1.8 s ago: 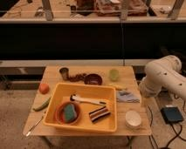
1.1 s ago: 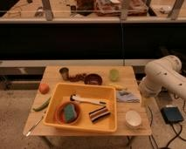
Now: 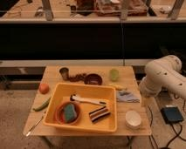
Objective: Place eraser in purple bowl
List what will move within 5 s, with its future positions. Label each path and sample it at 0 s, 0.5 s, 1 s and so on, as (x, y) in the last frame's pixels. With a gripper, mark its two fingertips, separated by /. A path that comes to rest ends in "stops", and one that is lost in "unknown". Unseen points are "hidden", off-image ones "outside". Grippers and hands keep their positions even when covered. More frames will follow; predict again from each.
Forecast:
robot's right gripper: (143, 105)/(139, 88) (143, 105)/(139, 88) (143, 105)/(138, 88) (136, 103)/(129, 83) (133, 102)/(125, 81) (127, 104)/(118, 84) (102, 112)/(93, 93) (98, 119)/(88, 103) (108, 119)/(98, 104) (109, 120)/(98, 104) (105, 122)/(95, 107)

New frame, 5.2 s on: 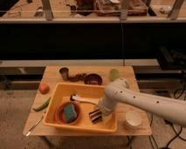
striped eraser: (100, 115) (100, 115) (100, 115) (100, 116) (101, 118) (102, 117) (102, 112) (103, 107) (104, 103) (101, 88) (97, 72)
yellow plastic bin: (83, 108) (83, 108) (83, 108) (84, 108) (86, 109) stops
white dish brush: (87, 100) (87, 100) (87, 100) (88, 100) (90, 102) stops
robot's right gripper: (103, 122)/(94, 108) (101, 123)/(92, 108) (101, 124)/(92, 109) (100, 121)/(96, 114) (99, 118)/(98, 117) (99, 117)/(98, 116) (100, 110)/(99, 109) (102, 105)/(101, 104) (105, 103)/(105, 102) (103, 90)/(102, 88) (98, 70)/(97, 69)

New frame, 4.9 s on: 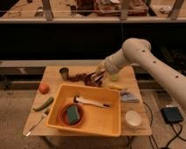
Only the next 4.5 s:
striped eraser: (98, 76) (92, 59) (91, 60) (88, 74) (88, 77) (87, 74) (87, 74) (88, 74) (86, 74) (90, 81)
robot's right gripper: (99, 75)/(98, 74) (93, 58)/(92, 57) (92, 59)/(91, 58) (88, 72)/(88, 71) (88, 76)/(87, 75) (87, 73)/(86, 72) (87, 73)/(87, 72) (90, 77)/(84, 68) (90, 78)/(82, 65) (90, 78)/(82, 65)

